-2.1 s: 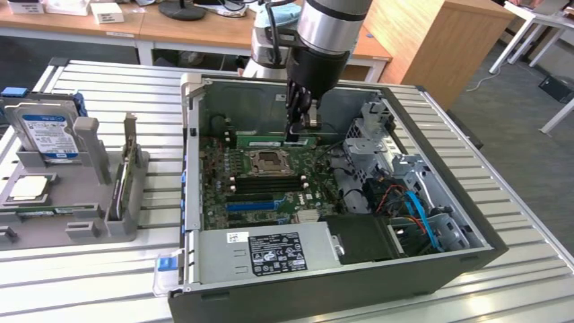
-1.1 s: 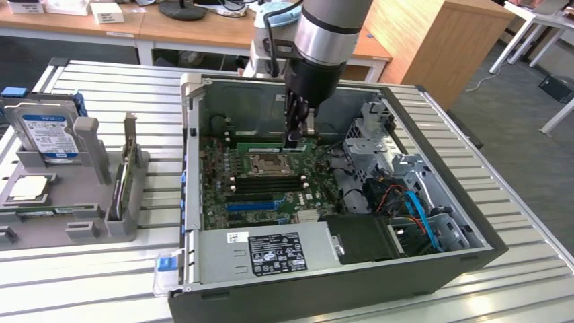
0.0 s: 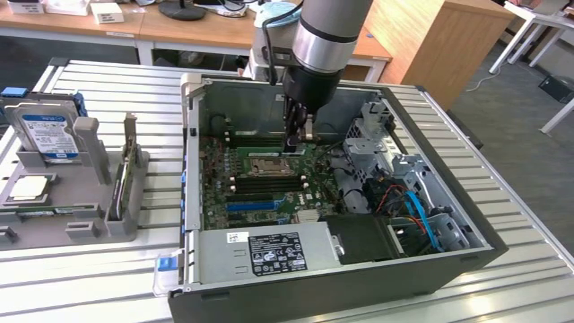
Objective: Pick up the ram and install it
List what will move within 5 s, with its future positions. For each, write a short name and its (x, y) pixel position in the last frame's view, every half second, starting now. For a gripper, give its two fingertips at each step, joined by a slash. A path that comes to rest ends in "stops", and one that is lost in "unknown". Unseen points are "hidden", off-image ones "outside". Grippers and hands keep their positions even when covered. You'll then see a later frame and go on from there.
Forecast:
green RAM stick: (274, 153) (274, 154) (274, 157) (274, 159) (274, 161) (274, 162) (274, 164) (274, 166) stops
black robot gripper: (289, 153)/(289, 148) (288, 154)/(288, 150) (288, 157)/(288, 152) (287, 159)/(287, 154) (287, 161)/(287, 156) (287, 162)/(287, 158) (287, 164)/(287, 159) (287, 166)/(287, 161) stops

